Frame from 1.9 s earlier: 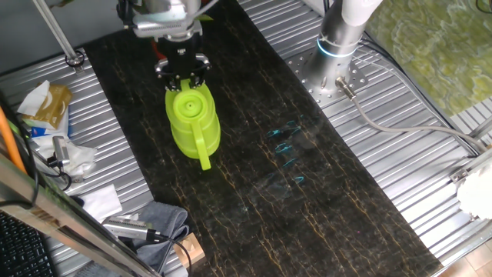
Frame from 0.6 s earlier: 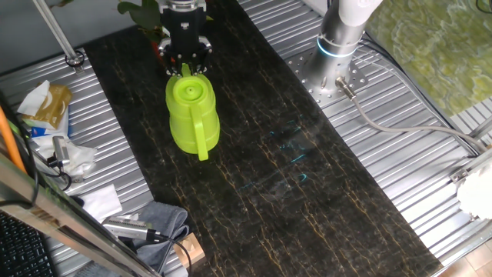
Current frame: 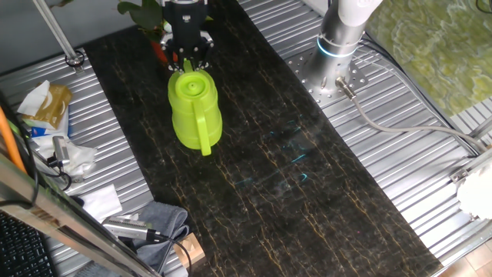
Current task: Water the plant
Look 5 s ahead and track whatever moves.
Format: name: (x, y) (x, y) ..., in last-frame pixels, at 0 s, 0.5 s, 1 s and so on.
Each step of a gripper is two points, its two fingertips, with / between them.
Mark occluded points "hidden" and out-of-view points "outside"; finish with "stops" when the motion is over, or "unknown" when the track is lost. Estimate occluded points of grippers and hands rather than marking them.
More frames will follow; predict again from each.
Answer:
green watering can: (194, 102) (192, 99) (188, 101) (188, 98) (188, 95) (188, 93) (189, 91) (190, 88) (191, 85) (190, 89) (186, 97)
gripper: (192, 80)/(185, 80) (190, 76)/(183, 77) (185, 78)/(178, 78) (186, 76)/(179, 77) (186, 70)/(179, 71) (187, 69)/(180, 69) (187, 67)/(180, 68) (189, 63)/(182, 64) (190, 62)/(183, 62) (188, 65)/(181, 66) (184, 72)/(177, 73)

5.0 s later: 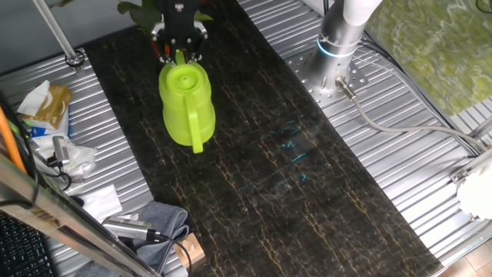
green watering can: (186, 97) (187, 100) (189, 107) (190, 116) (193, 127) (196, 138) (199, 143) (199, 146) (200, 151) (200, 155) (198, 158)
gripper: (184, 72)/(177, 73) (186, 78)/(179, 78) (190, 86)/(183, 86) (191, 95)/(184, 96) (192, 108)/(185, 108) (197, 118)/(190, 119) (200, 125)/(193, 126) (200, 129)/(193, 130) (201, 135)/(195, 136) (201, 141)/(195, 142) (198, 145)/(192, 146)

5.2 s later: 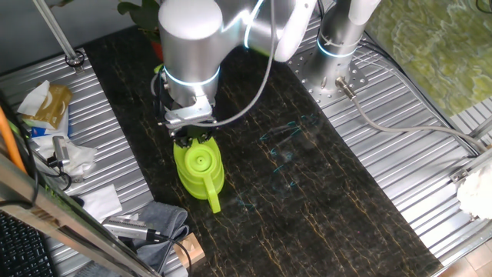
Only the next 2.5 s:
gripper: (197, 147)/(191, 149) (199, 151)/(193, 153) (199, 151)/(193, 153) (200, 151)/(192, 153) (205, 148)/(187, 152) (218, 134)/(180, 139)

